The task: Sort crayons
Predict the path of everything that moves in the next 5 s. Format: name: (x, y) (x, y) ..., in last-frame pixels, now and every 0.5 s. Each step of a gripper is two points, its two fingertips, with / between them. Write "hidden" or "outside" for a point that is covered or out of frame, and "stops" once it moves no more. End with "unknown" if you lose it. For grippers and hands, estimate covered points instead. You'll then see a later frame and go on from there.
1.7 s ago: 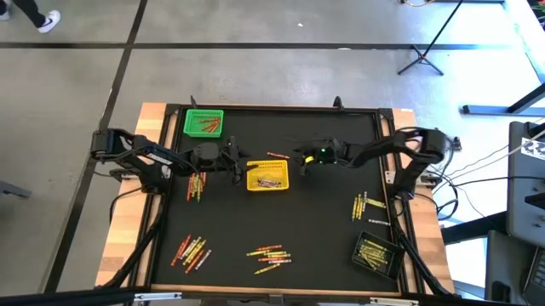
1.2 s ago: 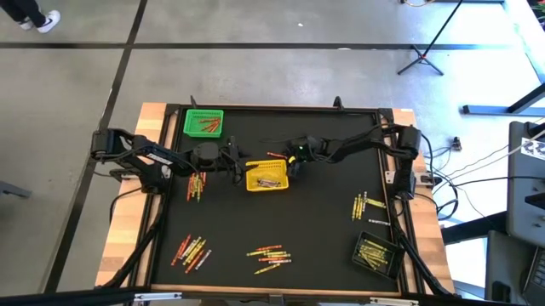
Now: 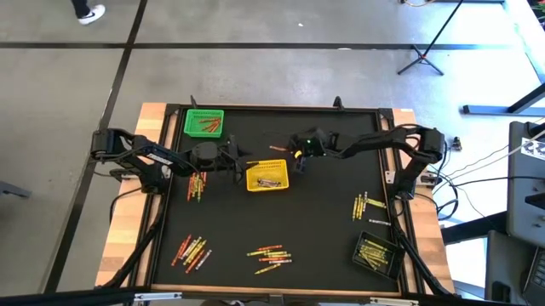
orange crayon: (280, 149) (273, 154) (267, 159) (255, 152) (241, 137) (215, 121) (215, 124) hidden (205, 127) stops
left gripper: (253, 153)/(259, 163) (254, 155)/(260, 164) (256, 157)/(260, 165) (248, 151)/(251, 156) (233, 140)/(235, 142) (212, 124)/(214, 126) (212, 121)/(220, 127) (235, 139)/(237, 146) (255, 156)/(257, 164) (263, 163)/(265, 171) (263, 163)/(265, 171)
right gripper: (285, 149)/(285, 151) (279, 153)/(279, 156) (273, 158)/(273, 161) (275, 161)/(275, 166) (281, 163)/(281, 171) (285, 166)/(288, 175) (285, 166)/(288, 175) (284, 164)/(287, 173) (319, 173)/(324, 180) (351, 190)/(357, 196) (364, 199)/(366, 207)

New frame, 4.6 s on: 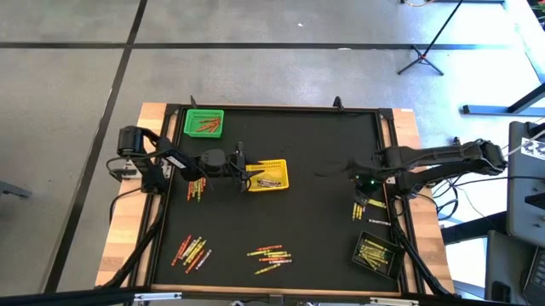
left gripper: (263, 163)/(265, 171) (263, 163)/(265, 171) (263, 163)/(265, 171) (263, 163)/(265, 171) (263, 163)/(265, 171) (263, 163)/(265, 171) (263, 163)/(265, 171) (263, 163)/(265, 172) (265, 174)/(265, 183) (266, 188)/(264, 197) (265, 197)/(261, 207)
right gripper: (357, 194)/(364, 200) (366, 200)/(367, 208) (368, 198)/(367, 207) (369, 195)/(368, 202) (368, 191)/(367, 196) (368, 191)/(367, 195) (368, 190)/(366, 193) (365, 189)/(363, 192) (365, 213)/(366, 216) (367, 234)/(371, 237) (370, 241)/(374, 245)

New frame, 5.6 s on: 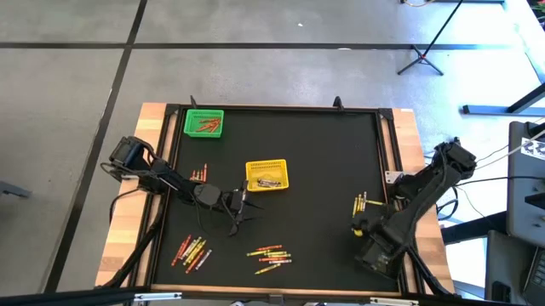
yellow crayon: (376, 203) hidden (376, 203) (375, 203) (373, 206) (368, 227) hidden hidden (373, 253) stops
right gripper: (372, 249)/(377, 254) (363, 214)/(365, 221) (369, 198)/(367, 206) (369, 199)/(367, 204) (368, 203)/(366, 206) (363, 222)/(363, 225) (371, 251)/(374, 253) (370, 250)/(376, 255) (353, 231)/(359, 237) (353, 202)/(358, 208) (357, 198)/(363, 202)

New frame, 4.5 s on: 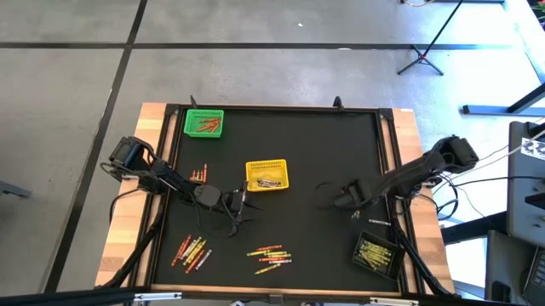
grey crayon: hidden (360, 201) (357, 200) (355, 199) (352, 198) (324, 190) (296, 182) (273, 175) stops
left gripper: (264, 210)/(259, 220) (263, 211)/(258, 220) (263, 211)/(258, 220) (263, 211)/(257, 221) (262, 212)/(257, 221) (261, 202)/(257, 209) (260, 193)/(258, 197) (260, 185)/(258, 188) stops
right gripper: (353, 202)/(358, 208) (357, 198)/(363, 202) (354, 197)/(359, 201) (352, 197)/(356, 199) (349, 196)/(353, 197) (321, 188)/(324, 190) (294, 179)/(295, 183) (278, 174)/(279, 179) (308, 180)/(312, 186) (340, 199)/(346, 203) (351, 207)/(357, 208)

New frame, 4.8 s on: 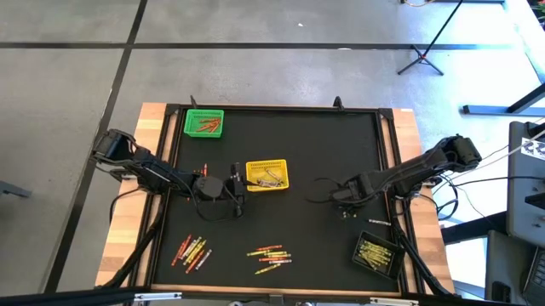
yellow crayon: (353, 207) (356, 208) (356, 208) (355, 206) hidden (373, 250) stops
right gripper: (350, 207)/(357, 208) (353, 207)/(358, 207) (353, 207)/(357, 207) (352, 205)/(355, 205) (358, 222)/(361, 223) (368, 243)/(372, 245) (371, 249)/(376, 252) (367, 239)/(374, 244) (363, 224)/(369, 229) (372, 218)/(372, 226) (374, 217)/(373, 224)

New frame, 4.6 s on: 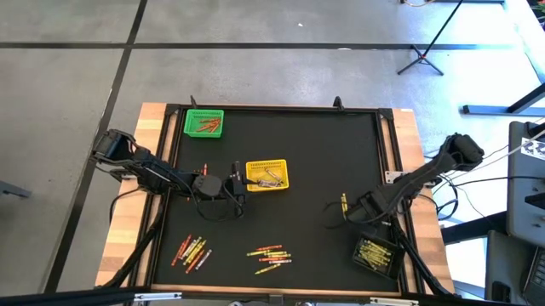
grey crayon: (379, 222) (379, 221) (379, 221) (376, 217) hidden hidden hidden (271, 175) stops
right gripper: (374, 217)/(373, 225) (374, 217)/(373, 223) (374, 217)/(373, 222) (371, 213)/(370, 217) (342, 202)/(343, 206) (304, 184)/(304, 188) (284, 173)/(284, 177) (271, 173)/(272, 177) (278, 172)/(279, 179) (324, 203)/(329, 210) (341, 208)/(348, 212)

